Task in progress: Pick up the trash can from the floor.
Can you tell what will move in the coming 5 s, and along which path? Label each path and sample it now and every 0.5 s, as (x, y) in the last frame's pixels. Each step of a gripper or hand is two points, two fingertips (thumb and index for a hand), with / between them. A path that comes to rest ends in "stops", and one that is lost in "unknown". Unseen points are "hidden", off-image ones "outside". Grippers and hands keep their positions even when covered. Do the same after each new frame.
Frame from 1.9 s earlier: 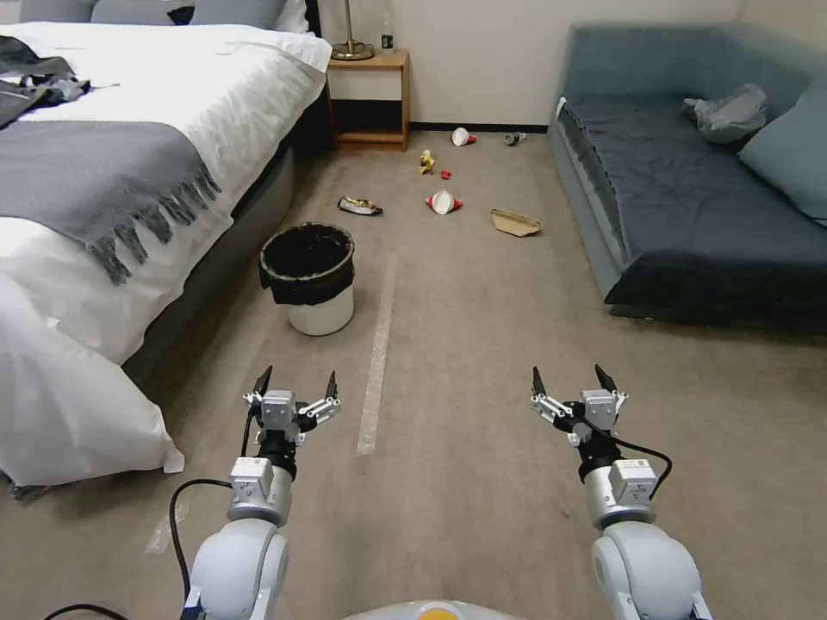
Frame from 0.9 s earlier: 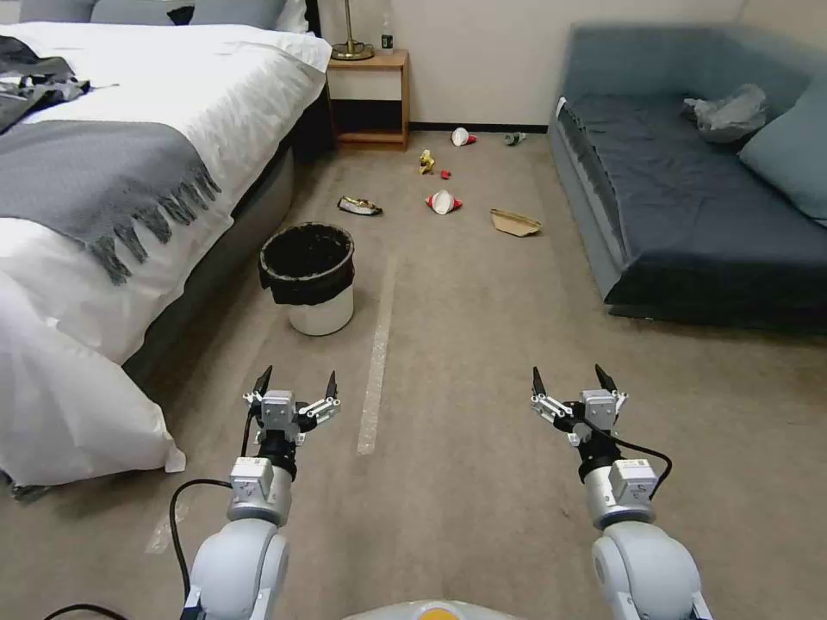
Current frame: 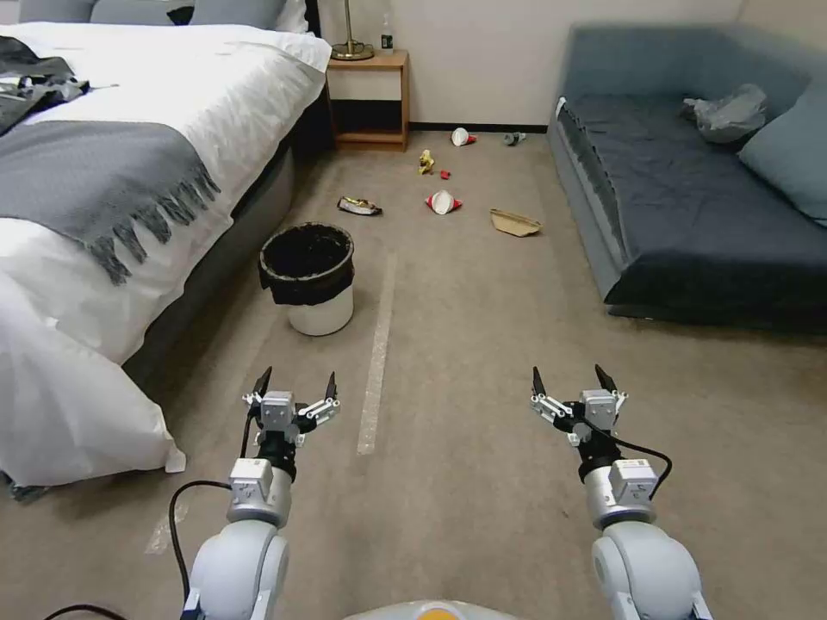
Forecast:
white trash can with black liner: (309, 278) (309, 278) (309, 278) (309, 278) (309, 278) (311, 277) (318, 276) (324, 275) (370, 269) stops
human hand: outside outside outside outside outside outside outside (3, 168)/(10, 172) (80, 147)/(96, 152) stops
robot's left gripper: (274, 367)/(333, 369) (218, 395)/(289, 381) (202, 399)/(276, 381) (194, 391)/(270, 373) (186, 395)/(263, 374) (196, 394)/(270, 375) stops
robot's right gripper: (597, 362)/(536, 364) (619, 387)/(552, 388) (651, 412)/(576, 410) (656, 407)/(580, 404) (658, 410)/(582, 406) (660, 407)/(583, 403) (657, 408)/(581, 404) (657, 408)/(581, 404) stops

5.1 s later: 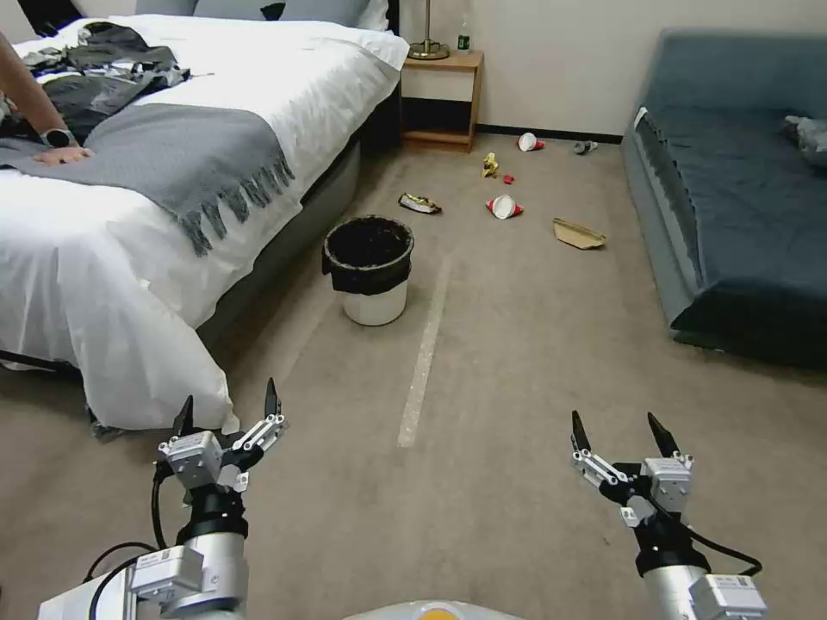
white trash can with black liner: (368, 269) (370, 283) (367, 307) (363, 328) (358, 358) (353, 387) stops
human hand: (79, 147)/(94, 152) (67, 158)/(83, 163) (39, 177)/(54, 185) (30, 183)/(45, 192) outside outside outside outside outside outside outside
robot's left gripper: (195, 396)/(269, 377) (196, 394)/(270, 376) (196, 395)/(270, 376) (197, 395)/(270, 376) (197, 395)/(270, 377) (191, 392)/(266, 373) (170, 363)/(247, 350) (193, 361)/(258, 351) (188, 332)/(246, 323) (226, 336)/(279, 329) (253, 340)/(302, 332)

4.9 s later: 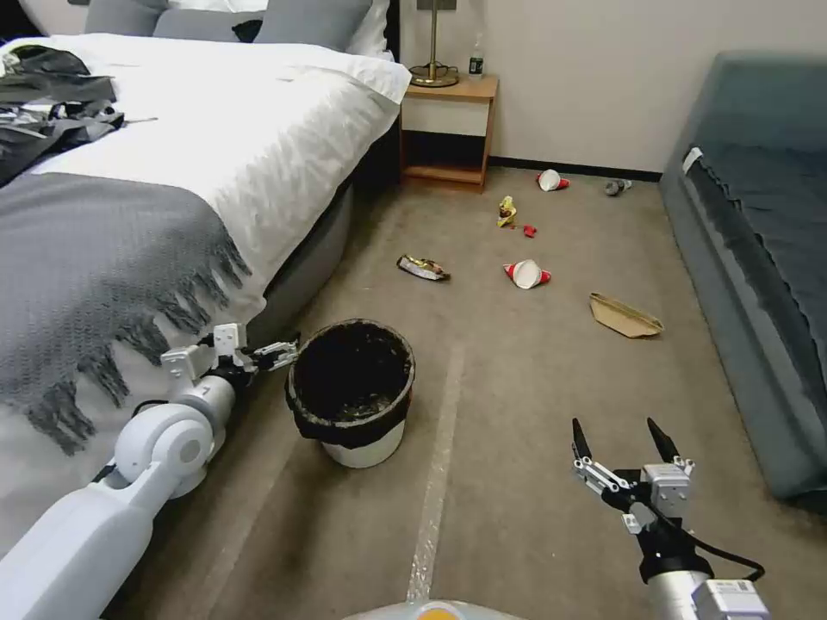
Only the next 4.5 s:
white trash can with black liner: (351, 391) (351, 391) (351, 391) (351, 391) (351, 391) (354, 389) (360, 366) (366, 344) (378, 327) (390, 320)
robot's left gripper: (248, 338)/(297, 330) (265, 343)/(310, 331) (292, 360)/(336, 349) (283, 364)/(321, 356) (296, 365)/(312, 362) (300, 365)/(301, 365) (306, 342)/(306, 341) (317, 309)/(317, 309) (316, 284)/(317, 284) (330, 295)/(331, 295)
robot's right gripper: (650, 415)/(576, 415) (660, 415)/(585, 413) (666, 415)/(590, 412) (664, 414)/(589, 411) (668, 413)/(592, 410) (669, 414)/(593, 410) (669, 414)/(593, 410) (669, 414)/(593, 410) (667, 412)/(591, 408) (673, 407)/(596, 404)

